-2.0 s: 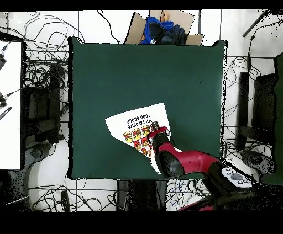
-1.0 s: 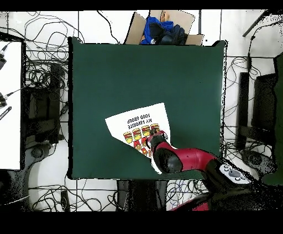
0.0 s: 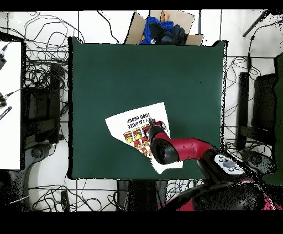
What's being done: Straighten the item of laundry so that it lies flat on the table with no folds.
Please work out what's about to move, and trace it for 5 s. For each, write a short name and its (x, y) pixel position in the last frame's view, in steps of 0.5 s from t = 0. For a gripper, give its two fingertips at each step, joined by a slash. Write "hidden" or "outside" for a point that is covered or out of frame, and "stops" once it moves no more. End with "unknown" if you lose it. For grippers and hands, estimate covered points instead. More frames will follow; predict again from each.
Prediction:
gripper: (150, 120)/(150, 120) (150, 114)/(150, 114) (155, 106)/(155, 106) (158, 105)/(158, 105) (158, 105)/(158, 105) (158, 106)/(158, 106) (160, 108)/(160, 108) (161, 108)/(161, 108) (160, 113)/(165, 110) stops

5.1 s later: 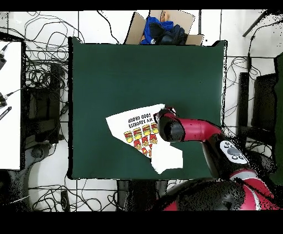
white printed T-shirt: (147, 134) (147, 133) (147, 133) (148, 131) (149, 127) (152, 122) (155, 118) stops
gripper: (162, 110)/(162, 110) (162, 109)/(162, 109) (162, 109)/(162, 109) (161, 106)/(161, 106) (162, 100)/(162, 100) (167, 94)/(167, 94) (173, 87)/(173, 87) (179, 82)/(179, 82) (178, 86)/(178, 86) (176, 100)/(176, 100) (182, 106)/(182, 106)

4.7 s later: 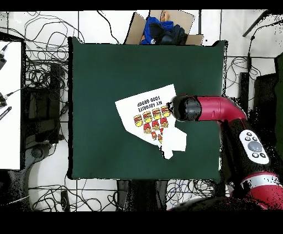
gripper: (177, 103)/(177, 103) (185, 110)/(185, 110) (180, 123)/(180, 123) (173, 128)/(173, 128) (167, 134)/(173, 130) (169, 138)/(175, 133) (171, 138)/(177, 134) (172, 138)/(177, 133) (175, 138)/(181, 133) stops

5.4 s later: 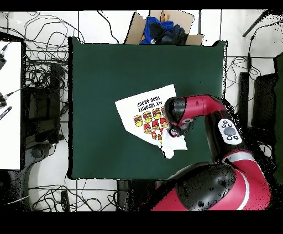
white printed T-shirt: (155, 118) (155, 118) (155, 118) (156, 119) (158, 119) (160, 119) stops
gripper: (178, 136)/(178, 136) (178, 136)/(178, 136) (179, 136)/(179, 136) (182, 135)/(182, 135) (190, 135)/(190, 135) (197, 131)/(197, 131) (200, 130)/(200, 130) (201, 132)/(201, 132) (200, 135)/(205, 130) (193, 137)/(198, 132) (181, 126)/(187, 123)

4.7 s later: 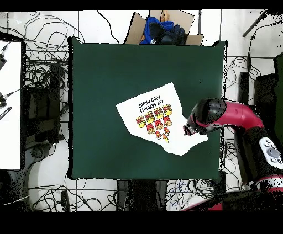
gripper: (185, 134)/(191, 130) (179, 119)/(185, 115) (164, 111)/(170, 107) (151, 112)/(157, 108) (143, 115)/(148, 110) (140, 118)/(145, 113) (144, 128)/(149, 122) (153, 139)/(157, 133) (154, 144)/(158, 138) (152, 148)/(157, 142) (153, 148)/(157, 142)

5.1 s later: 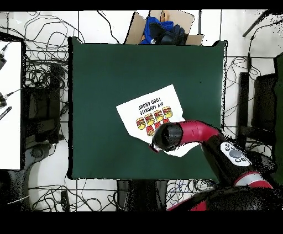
white printed T-shirt: (161, 121) (161, 122) (161, 122) (160, 126) (160, 130) (159, 132) (159, 132) (159, 132) (159, 131) (160, 127) (161, 121)
gripper: (154, 146)/(157, 142) (156, 144)/(156, 144) (156, 144)/(156, 144) (157, 149)/(157, 149) (156, 154)/(156, 154) (156, 155)/(156, 155) (156, 154)/(156, 154) (155, 155)/(156, 153) (153, 156)/(157, 151) (152, 142)/(157, 137) (155, 123)/(160, 118)

